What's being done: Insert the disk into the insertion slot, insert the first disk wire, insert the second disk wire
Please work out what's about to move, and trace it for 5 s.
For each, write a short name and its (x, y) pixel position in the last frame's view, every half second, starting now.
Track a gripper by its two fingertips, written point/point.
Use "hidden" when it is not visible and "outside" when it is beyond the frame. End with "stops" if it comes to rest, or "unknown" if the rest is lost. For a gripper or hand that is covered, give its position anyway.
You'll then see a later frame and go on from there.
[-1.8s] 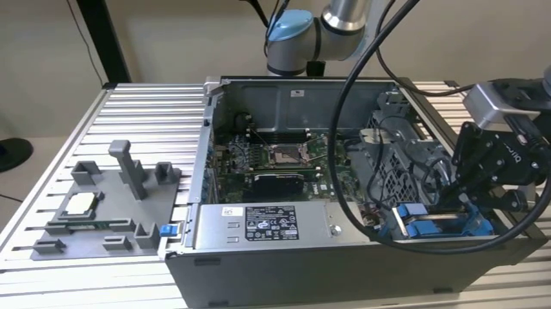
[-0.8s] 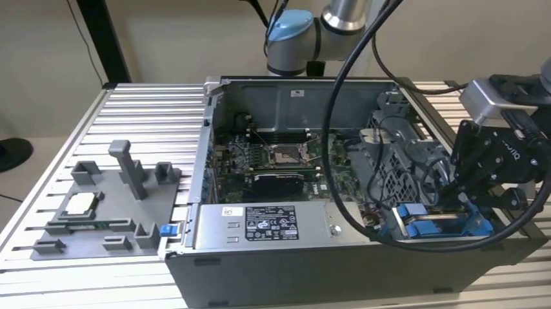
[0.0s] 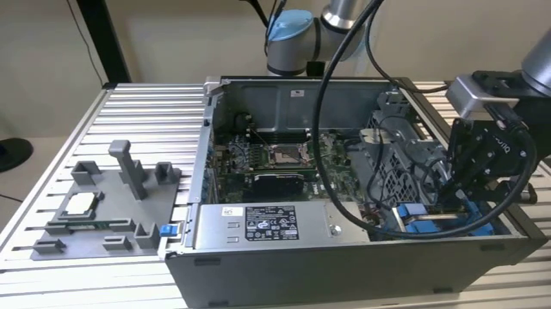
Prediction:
gripper: (448, 197)/(448, 197) (450, 200)/(450, 200) (449, 198)/(449, 198) (448, 198)/(448, 198) (447, 199)/(447, 199) (445, 200)/(445, 200) (444, 202)/(444, 202) (439, 191)/(452, 213) (436, 172)/(465, 222) (443, 161)/(474, 212) (451, 150)/(485, 201)

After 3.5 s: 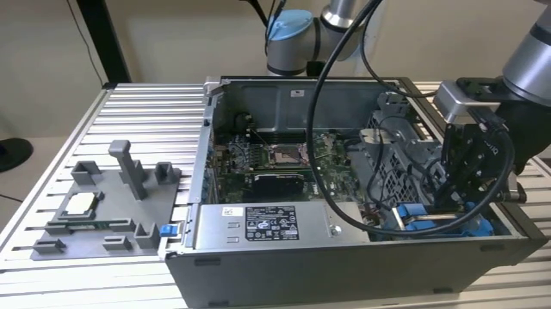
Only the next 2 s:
gripper: (439, 191)/(452, 213) (436, 172)/(465, 222) (443, 161)/(474, 212) (451, 150)/(485, 201) (455, 143)/(490, 194)

